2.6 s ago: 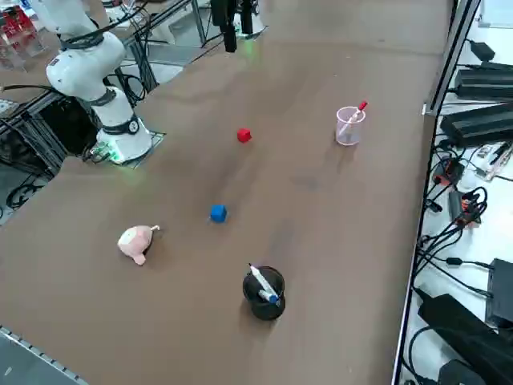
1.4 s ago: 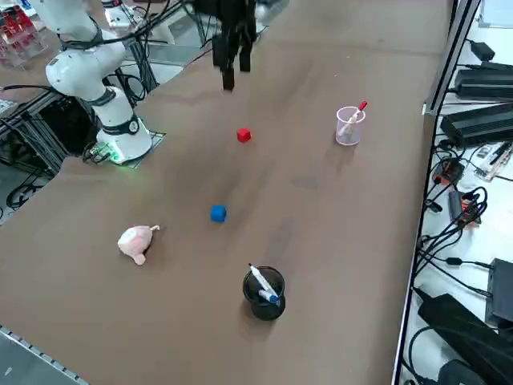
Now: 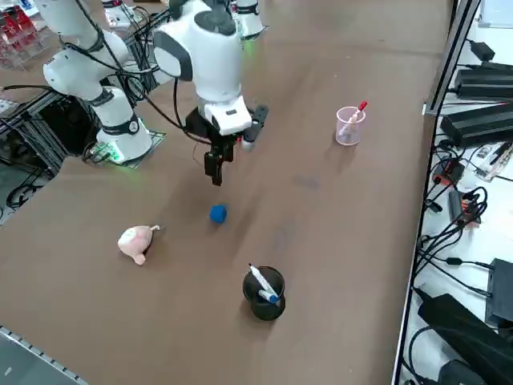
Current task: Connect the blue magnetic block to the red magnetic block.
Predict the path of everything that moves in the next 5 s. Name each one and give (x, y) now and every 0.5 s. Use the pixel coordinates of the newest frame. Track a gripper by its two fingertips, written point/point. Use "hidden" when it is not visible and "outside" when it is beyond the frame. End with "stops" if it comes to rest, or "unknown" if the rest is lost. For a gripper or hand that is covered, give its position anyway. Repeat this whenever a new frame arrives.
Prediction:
blue magnetic block: (218, 213) (218, 213) (218, 213) (218, 213) (218, 213) (218, 213) (225, 208) (232, 202) (240, 197) (250, 193) (260, 189)
gripper: (217, 184)/(229, 161) (214, 199)/(226, 176) (213, 212)/(225, 189) (211, 221)/(223, 199) (211, 224)/(223, 201) (211, 226)/(222, 206) (215, 223)/(221, 211) (221, 215)/(227, 203) (240, 197)/(246, 186) (250, 192)/(255, 182) (256, 197)/(261, 187)

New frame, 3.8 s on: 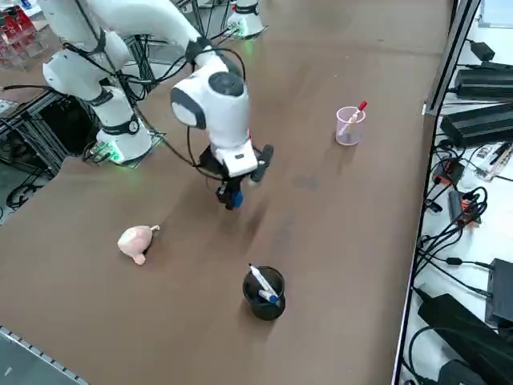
blue magnetic block: (236, 199) (245, 195) (255, 191) (260, 189) stops
gripper: (231, 206)/(237, 195) (246, 192)/(250, 182) (254, 195)/(258, 184) (257, 197)/(262, 187) (255, 201)/(265, 181) (257, 189)/(268, 170) (259, 156)/(270, 139) (255, 133)/(267, 120) (251, 125)/(263, 113) (246, 126)/(260, 115) (238, 128)/(254, 118)

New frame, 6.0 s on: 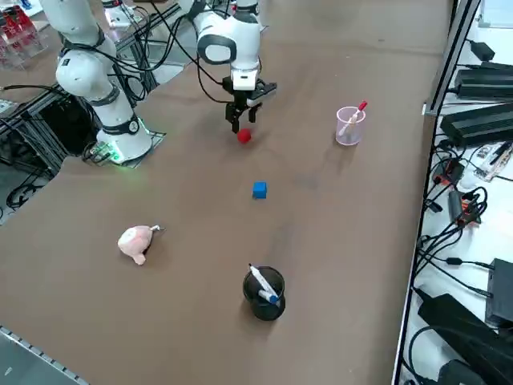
red magnetic block: (244, 135) (244, 135) (244, 135) (244, 135) (245, 134) (247, 134) (251, 131) (261, 120) (265, 129) (268, 144) (268, 156)
gripper: (236, 132)/(253, 123) (235, 136)/(252, 126) (236, 138)/(253, 128) (236, 139)/(252, 130) (237, 140)/(251, 132) (240, 139)/(249, 134) (248, 136)/(256, 131) (255, 124)/(264, 120) (258, 129)/(271, 127) (261, 145)/(275, 145) (260, 158)/(274, 160)

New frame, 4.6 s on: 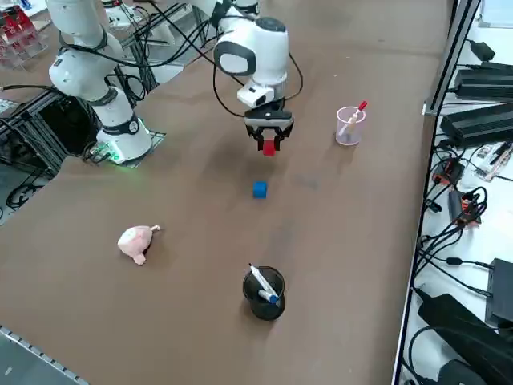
red magnetic block: (269, 148) (268, 159) (268, 166) (267, 172) (266, 176) stops
gripper: (262, 149)/(276, 150) (261, 161)/(274, 163) (261, 168)/(274, 170) (262, 173)/(275, 175) (261, 175)/(274, 178) (260, 177)/(273, 180) (260, 178)/(273, 181) (259, 179)/(272, 182) (258, 180)/(271, 183) (254, 178)/(276, 183) (257, 172)/(283, 177)

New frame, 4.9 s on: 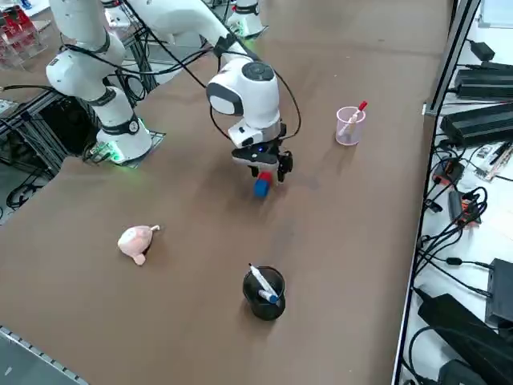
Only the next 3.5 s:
gripper: (256, 175)/(282, 180) (259, 153)/(288, 158) (261, 133)/(294, 131) (252, 123)/(285, 114) (241, 103)/(269, 86) (231, 79)/(253, 59) (234, 53)/(254, 34) (233, 40)/(249, 22)

